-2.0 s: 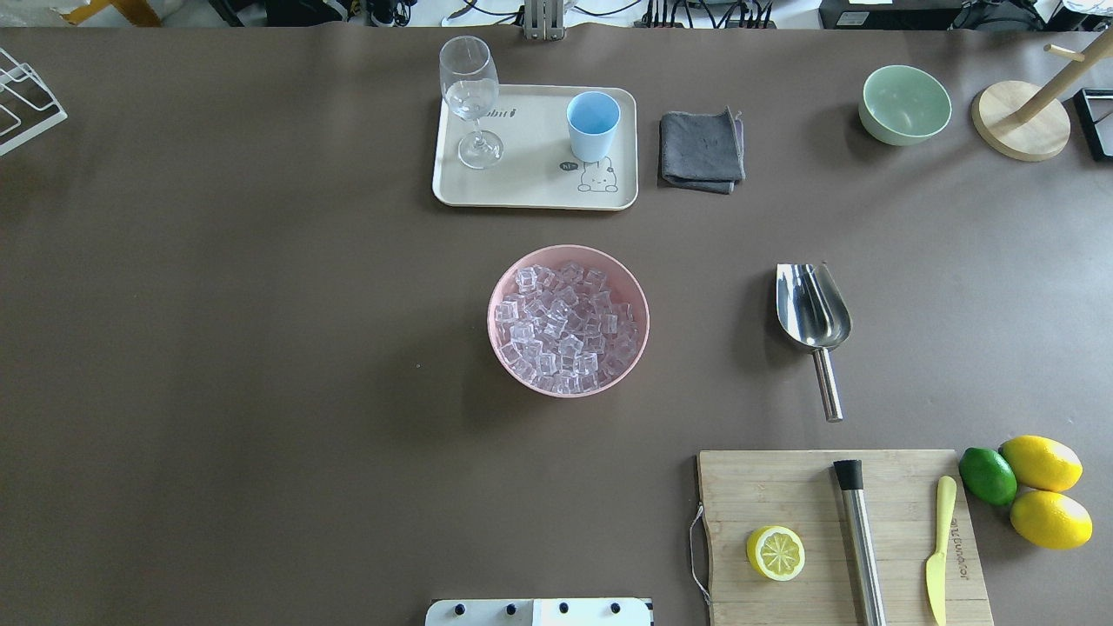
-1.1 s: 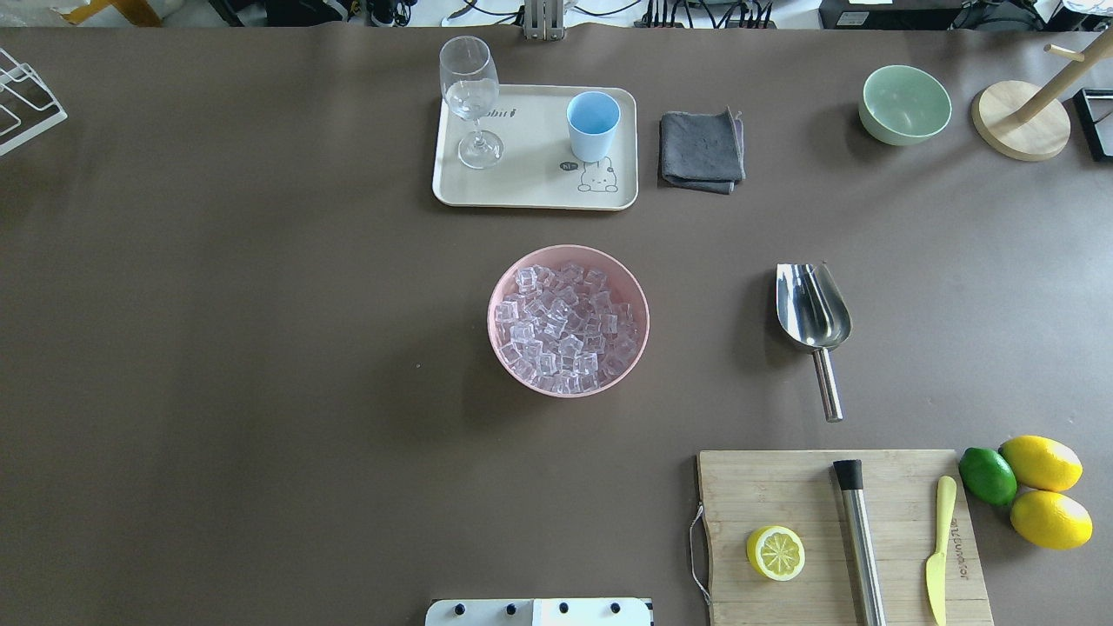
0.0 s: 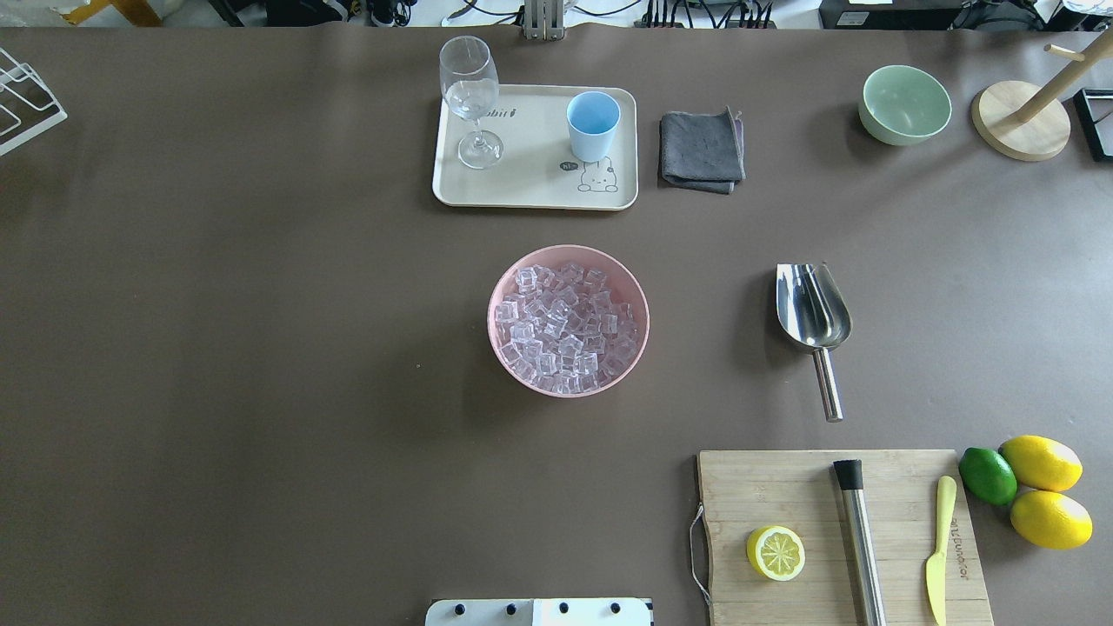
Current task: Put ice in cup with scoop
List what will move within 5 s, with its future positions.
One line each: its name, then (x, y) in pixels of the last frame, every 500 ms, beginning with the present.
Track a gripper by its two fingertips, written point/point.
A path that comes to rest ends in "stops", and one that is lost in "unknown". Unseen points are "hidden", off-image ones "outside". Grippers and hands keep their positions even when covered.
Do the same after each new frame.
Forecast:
robot's left gripper: outside outside outside (28, 283)/(66, 318) (185, 299)/(215, 343) (279, 316)/(300, 372) (345, 335)/(360, 398) (384, 332)/(397, 394) (419, 327)/(433, 389) (438, 321)/(451, 382) (459, 315)/(471, 374)
robot's right gripper: outside (1078, 286)/outside (961, 309)/(1034, 307) (868, 344)/(942, 341) (818, 366)/(885, 364) (801, 392)/(866, 390) (799, 399)/(864, 397) (797, 400)/(862, 399) (796, 402)/(859, 401) (801, 404)/(848, 403) (807, 405)/(840, 405)

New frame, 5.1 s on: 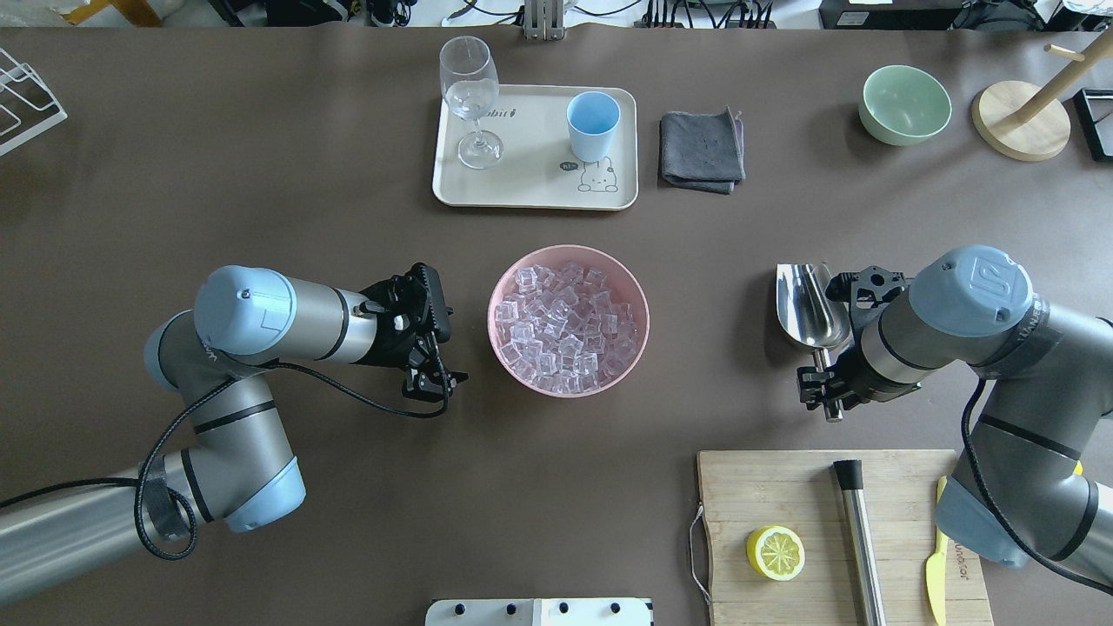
metal scoop: (814, 320) (815, 320) (833, 291) (852, 259) (871, 228) (845, 222) (808, 227) (755, 248) (692, 293) hidden hidden
robot's right gripper: (807, 405)/(841, 405) (813, 406)/(833, 405) (818, 406)/(833, 405) (849, 379)/(865, 377) (904, 320)/(919, 314) (896, 313)/(911, 306) (877, 306)/(891, 297) (828, 324)/(842, 312) (776, 374)/(791, 360) (718, 415)/(735, 401) (739, 436)/(752, 418)

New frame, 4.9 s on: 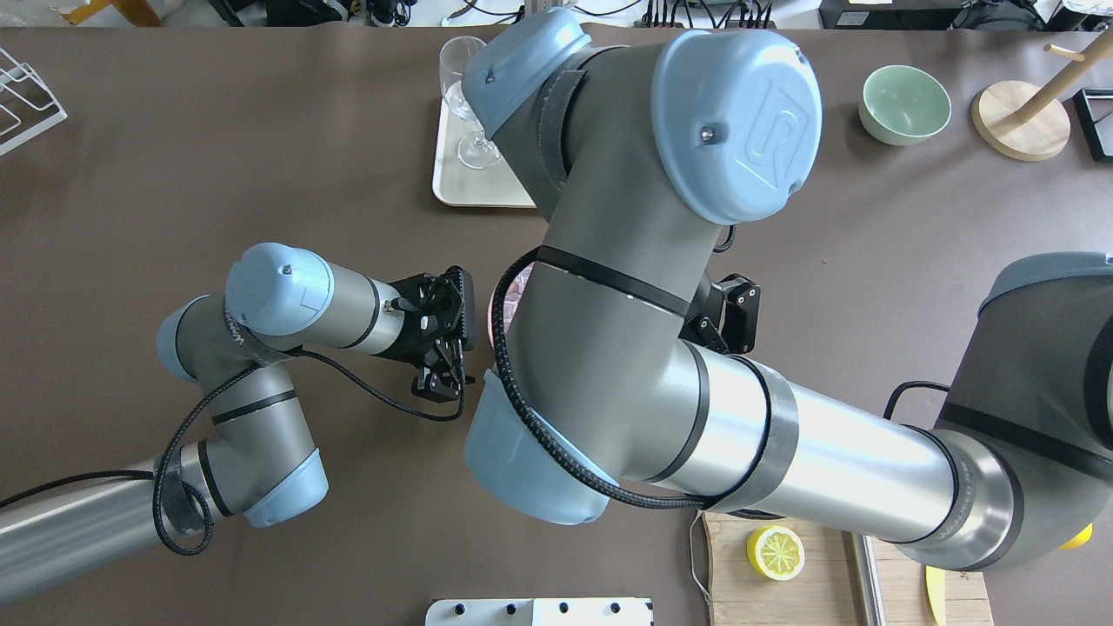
metal scoop: hidden (650, 353) (643, 348) (632, 345) (627, 344) stops
robot's right gripper: (735, 438)/(748, 420) (741, 413)/(751, 394) (734, 398)/(743, 378) (711, 382)/(720, 363) (702, 380)/(711, 362) (698, 379)/(706, 361) (687, 375)/(696, 358) (687, 374)/(695, 358) (708, 380)/(715, 364) (719, 383)/(726, 368) (721, 384)/(727, 368)

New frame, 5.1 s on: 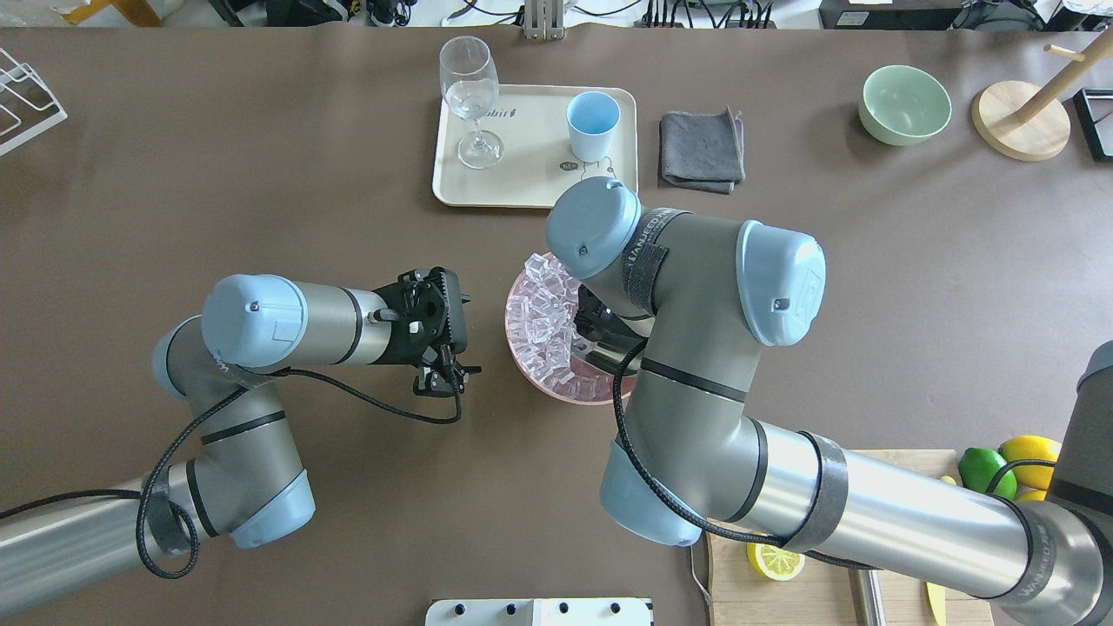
metal scoop: (623, 348) (619, 346) (614, 344) (613, 342) (610, 340) (606, 337) (602, 336) (603, 335) (602, 333) (599, 329) (596, 313)
clear ice cube: (537, 266) (537, 265) (550, 239) (553, 221) stops
robot's right gripper: (722, 384)/(727, 368) (718, 383)/(723, 368) (704, 381)/(709, 366) (705, 382)/(710, 367) (700, 380)/(705, 365) (698, 379)/(703, 365) (695, 378)/(699, 364) (695, 379)/(699, 364) (689, 382)/(694, 367) (688, 382)/(692, 367) (686, 372)/(691, 357)

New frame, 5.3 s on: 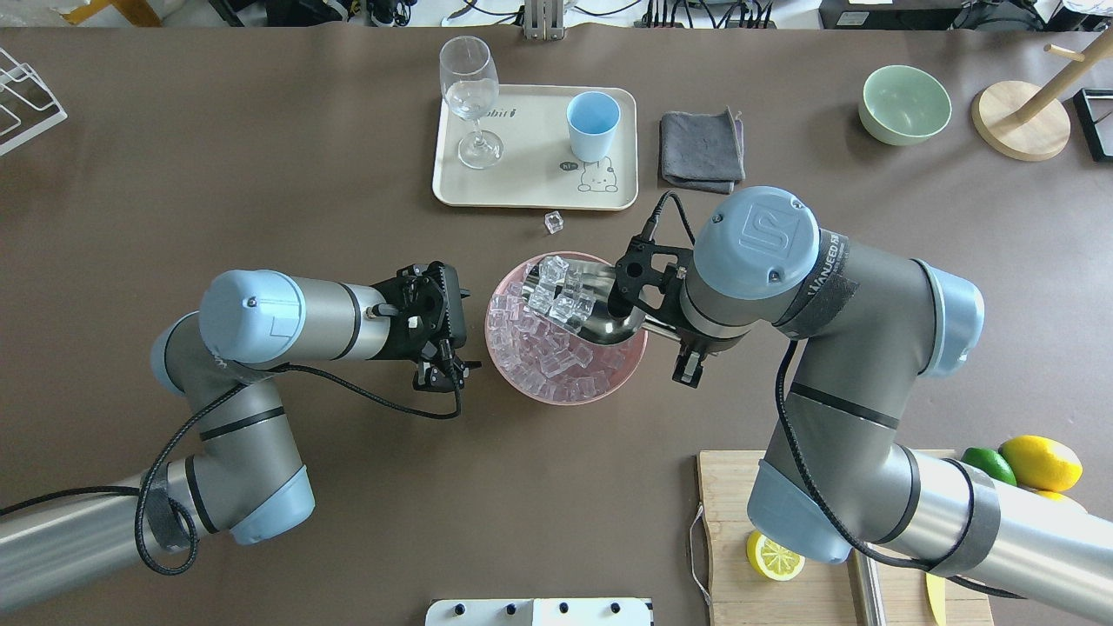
metal scoop: (593, 303) (616, 252) (650, 211) (653, 159) (641, 124) (638, 112) hidden hidden hidden hidden hidden
robot's right gripper: (687, 355)/(692, 341) (701, 322)/(708, 308) (727, 295)/(736, 283) (728, 253)/(739, 241) (679, 190)/(693, 183) (658, 173)/(674, 168) (661, 189)/(678, 186) (648, 207)/(666, 203) (649, 211)/(666, 208) stops

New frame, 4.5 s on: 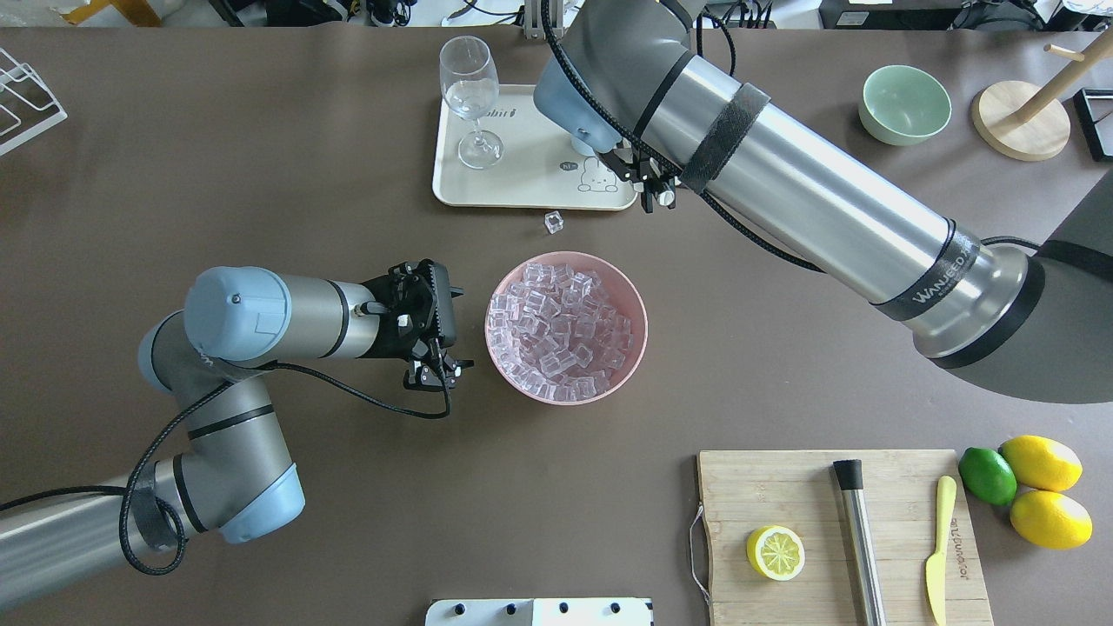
metal scoop: hidden hidden hidden (718, 216) (749, 235) (796, 271) (801, 300) (800, 309) stops
robot's left gripper: (459, 298)/(467, 363) (459, 298)/(467, 363) (459, 298)/(468, 363) (458, 295)/(467, 360) (427, 290)/(436, 356) (343, 289)/(355, 355) (217, 268)/(230, 331) (54, 246)/(72, 297) outside outside outside
robot's right gripper: (648, 214)/(666, 210) (651, 218)/(668, 214) (663, 229)/(680, 225) (723, 287)/(740, 282) (782, 337)/(800, 333) (807, 369)/(824, 368) (809, 401)/(825, 400) (806, 403)/(822, 402) stops

